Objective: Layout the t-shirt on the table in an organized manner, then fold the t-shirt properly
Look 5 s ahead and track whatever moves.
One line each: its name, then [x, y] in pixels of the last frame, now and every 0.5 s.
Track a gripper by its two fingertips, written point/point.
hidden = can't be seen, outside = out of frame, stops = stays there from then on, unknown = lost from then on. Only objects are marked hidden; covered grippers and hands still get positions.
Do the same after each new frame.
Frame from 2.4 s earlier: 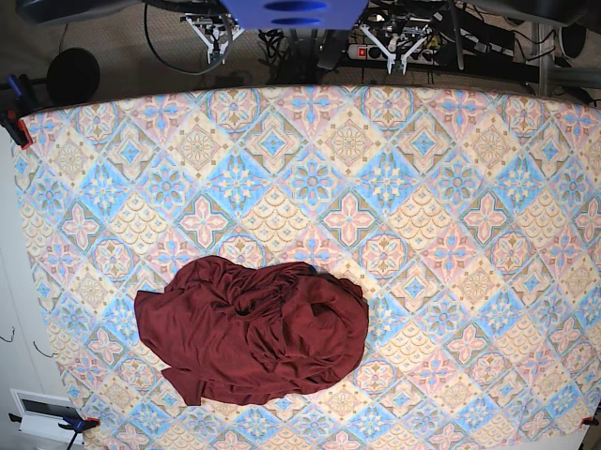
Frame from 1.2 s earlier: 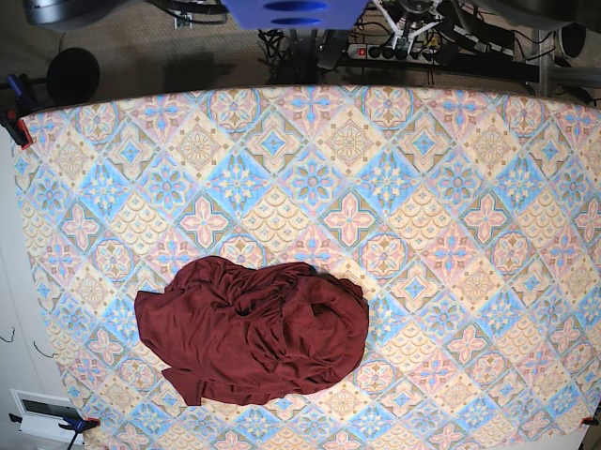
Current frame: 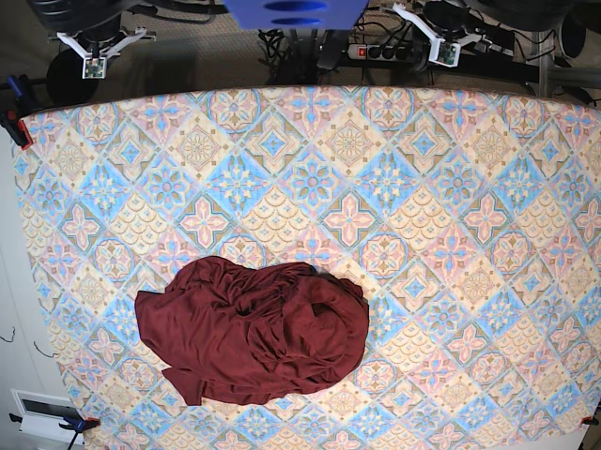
maroon t-shirt: [255, 331] [255, 331] [255, 331] [255, 331] [255, 331] [255, 331] [255, 331] [255, 331] [241, 324] [182, 285] [149, 272]
robot's left gripper: [420, 60]/[419, 59] [428, 111]/[427, 111] [430, 147]/[429, 147] [435, 163]/[422, 161] [434, 163]/[421, 161] [433, 163]/[420, 160] [433, 162]/[420, 160] [433, 165]/[420, 163] [438, 189]/[425, 187] [423, 212]/[410, 210] [374, 256]/[361, 252]
robot's right gripper: [103, 66]/[103, 66] [178, 162]/[178, 162] [239, 243]/[228, 245] [292, 280]/[273, 284] [297, 302]/[280, 301] [307, 305]/[291, 303] [308, 297]/[289, 294] [296, 299]/[295, 299] [184, 322]/[183, 322] [35, 285]/[34, 284] outside

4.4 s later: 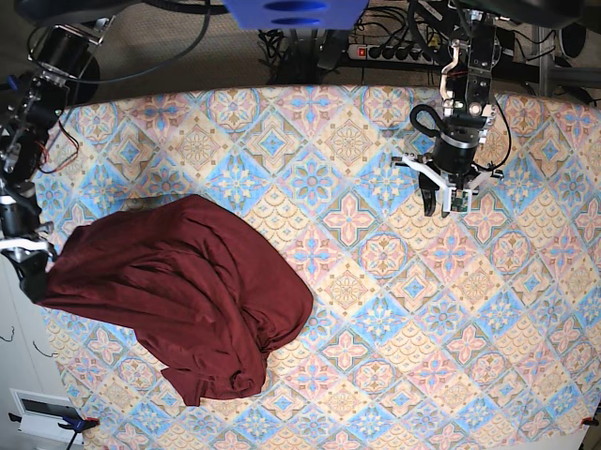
maroon t-shirt: [189, 288] [155, 275] [136, 267] [137, 267] [138, 267] [139, 267] [139, 267] [139, 267] [173, 252] [207, 237] [240, 223]
robot's left gripper: [436, 204]/[423, 202] [392, 247]/[379, 244] [291, 274]/[274, 262] [258, 280]/[249, 263] [243, 267]/[242, 263] [256, 237]/[256, 237] [236, 276]/[225, 239] [233, 260]/[230, 239] [235, 230]/[235, 228] [354, 190]/[353, 188] [395, 155]/[393, 152]
robot's right gripper: [57, 297]/[56, 296] outside [14, 273]/[13, 272] [17, 271]/[17, 271] [18, 268]/[18, 268] [22, 266]/[22, 265] [23, 266]/[22, 265] [23, 265]/[22, 265] [23, 265]/[22, 265] [36, 263]/[36, 263] [43, 256]/[42, 255]

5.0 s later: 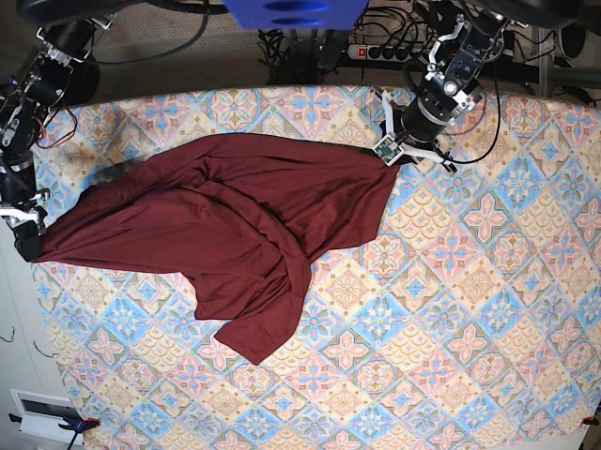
maroon t-shirt: [240, 223] [240, 220] [240, 220] [242, 221] [250, 227] [281, 248] [306, 252] [311, 254] stops
robot's left gripper: [395, 155]/[393, 152] [405, 206]/[382, 195] [384, 254]/[363, 247] [347, 225]/[328, 213] [369, 274]/[369, 274] [460, 323]/[460, 322] [472, 271]/[472, 271] [475, 243]/[466, 241] stops
robot's right gripper: [43, 256]/[42, 255] [33, 253]/[33, 252] [35, 253]/[34, 253] [34, 254]/[34, 253] [36, 249]/[36, 248] [34, 250]/[34, 250] [122, 244]/[117, 242] [208, 205]/[194, 211] [214, 216]/[195, 226] [225, 196]/[207, 207] [222, 207]/[214, 213]

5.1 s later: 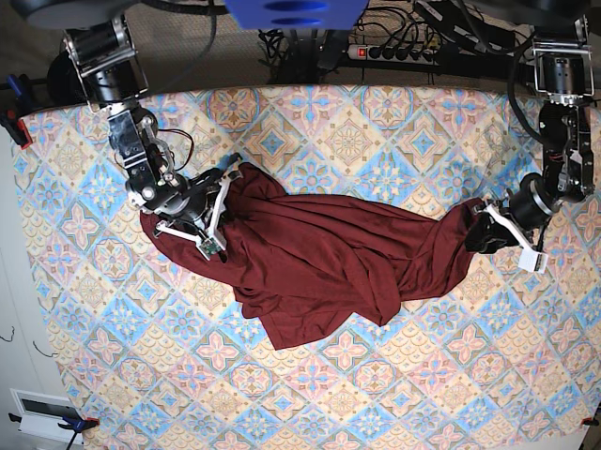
maroon t-shirt: [311, 255] [313, 254] [288, 252] [277, 250] [276, 250] [273, 251] [263, 254] [241, 280] [233, 351] [170, 372] [134, 352]
robot's left gripper: [474, 241]/[464, 239] [478, 244]/[468, 242] [472, 246]/[461, 244] [439, 232]/[424, 229] [426, 221]/[410, 220] [419, 240]/[418, 240] [439, 258]/[439, 258] [480, 355]/[479, 355] outside outside outside
robot's right gripper: [221, 209]/[217, 211] [182, 265]/[179, 266] [109, 276]/[106, 276] [100, 271]/[98, 271] [100, 271]/[98, 271] [100, 271]/[98, 271] [92, 274]/[90, 274] [49, 301]/[47, 301] [50, 431]/[49, 430] outside outside

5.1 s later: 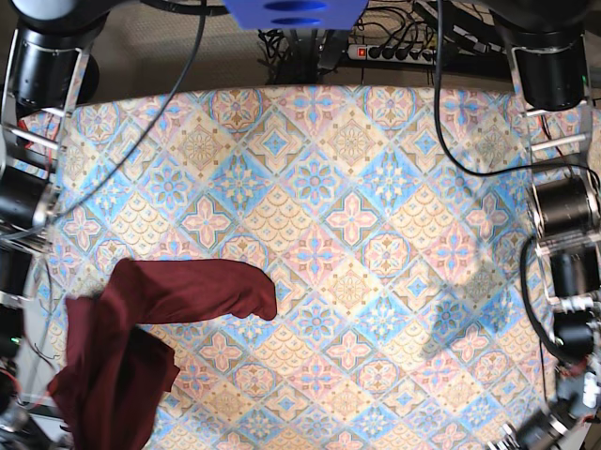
maroon t-shirt: [136, 347] [254, 354] [362, 352] [305, 337] [248, 322] [237, 319] [237, 319] [237, 319] [235, 320] [233, 307] [246, 293]
robot's left gripper: outside [510, 364]/[509, 364] [513, 360]/[511, 360] [434, 348]/[424, 350] [293, 295]/[282, 295] [262, 265]/[247, 270] [276, 259]/[262, 267] [275, 260]/[264, 273] [252, 251]/[245, 254] [285, 227]/[284, 228] [392, 229]/[391, 230]
robot's right gripper: outside outside outside [129, 370]/[127, 370] [125, 363]/[123, 363] [113, 363]/[111, 364] [115, 366]/[113, 367] [113, 362]/[112, 363] [101, 356]/[100, 357] [91, 359]/[89, 360] [91, 353]/[89, 354]

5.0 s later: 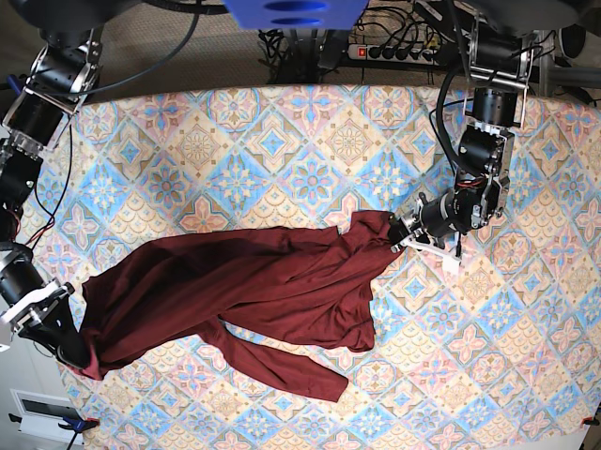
maroon t-shirt: [246, 293] [247, 293] [248, 292] [248, 292] [248, 292] [248, 292] [248, 292] [247, 292] [241, 295] [232, 300] [228, 330]
robot's left gripper: [392, 229]/[391, 230] [396, 218]/[380, 233] [373, 196]/[353, 209] [354, 202]/[334, 216] [373, 198]/[355, 213] [383, 188]/[366, 202] [400, 191]/[386, 206] [377, 212]/[360, 230] [362, 224]/[359, 226] [396, 271]/[394, 272] [433, 396]/[432, 397]
robot's right gripper: [91, 353]/[89, 354] [92, 347]/[90, 347] [92, 347]/[90, 348] [91, 348]/[89, 348] [91, 347]/[89, 348] [90, 348]/[88, 348] [91, 348]/[89, 348] [90, 348]/[88, 349] [90, 348]/[89, 349] [68, 350]/[67, 351] [42, 388]/[40, 388]

